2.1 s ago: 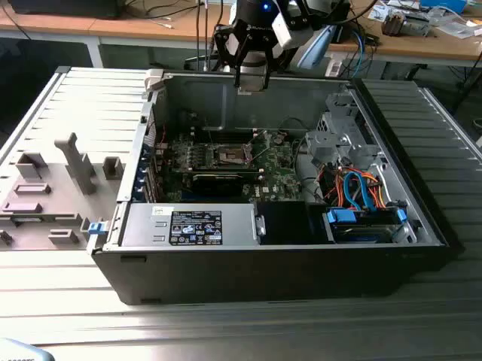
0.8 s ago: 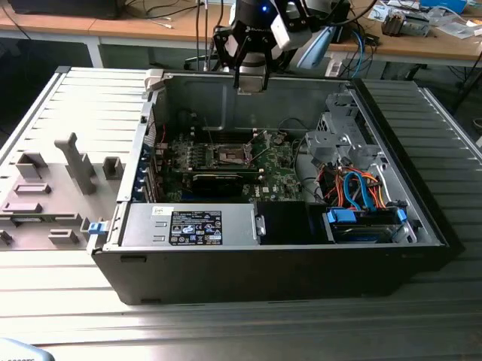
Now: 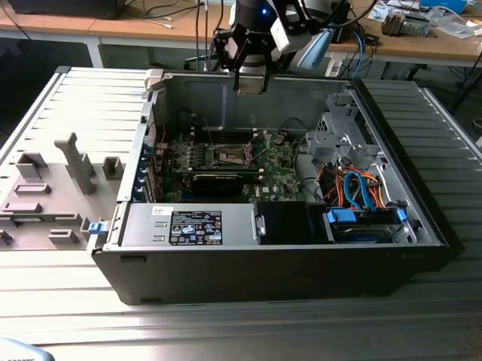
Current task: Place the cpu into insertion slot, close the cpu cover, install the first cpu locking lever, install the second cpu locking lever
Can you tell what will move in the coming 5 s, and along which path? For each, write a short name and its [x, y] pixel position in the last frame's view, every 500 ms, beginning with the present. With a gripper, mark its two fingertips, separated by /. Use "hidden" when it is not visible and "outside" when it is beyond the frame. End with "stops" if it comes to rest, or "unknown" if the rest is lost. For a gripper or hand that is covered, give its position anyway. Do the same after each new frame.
silver CPU chip: [250, 86] [250, 88] [249, 90] [249, 91] [248, 93] [248, 96] stops
gripper: [262, 90]/[238, 89] [261, 92]/[238, 91] [261, 93]/[237, 92] [260, 96]/[236, 95] [260, 98]/[236, 97] [259, 100]/[236, 99] stops

